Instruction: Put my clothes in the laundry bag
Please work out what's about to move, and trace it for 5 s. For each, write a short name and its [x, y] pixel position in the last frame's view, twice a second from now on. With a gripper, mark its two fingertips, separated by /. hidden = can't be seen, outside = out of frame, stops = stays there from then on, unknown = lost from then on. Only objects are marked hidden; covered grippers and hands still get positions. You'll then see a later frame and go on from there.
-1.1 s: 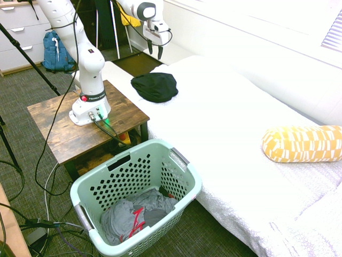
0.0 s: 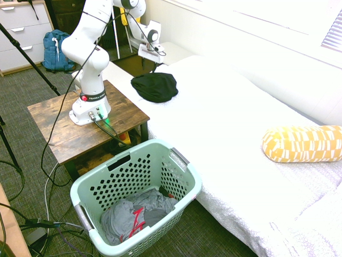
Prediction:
black garment: [155, 87] [155, 87] [155, 87] [154, 87] [154, 87] [154, 86] [155, 79] [169, 56] [173, 44] [155, 72] [137, 133]
robot gripper with black fingers: [143, 70]/[153, 73] [147, 78]/[158, 81] [148, 83]/[159, 85] [147, 84]/[155, 86] [149, 83]/[152, 85] [149, 78]/[151, 79] [151, 58]/[153, 59] [168, 23]/[171, 23] [177, 1]/[180, 2] outside [137, 85]/[141, 87]

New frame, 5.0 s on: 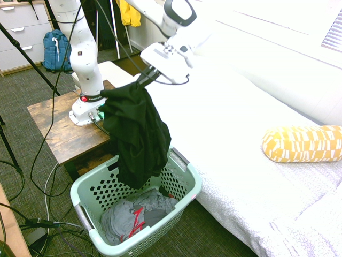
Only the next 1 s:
black garment: [137, 133] [123, 184] [127, 197]
robot gripper with black fingers: [137, 85]/[141, 87] [124, 115]/[129, 119] [162, 81]/[172, 86]

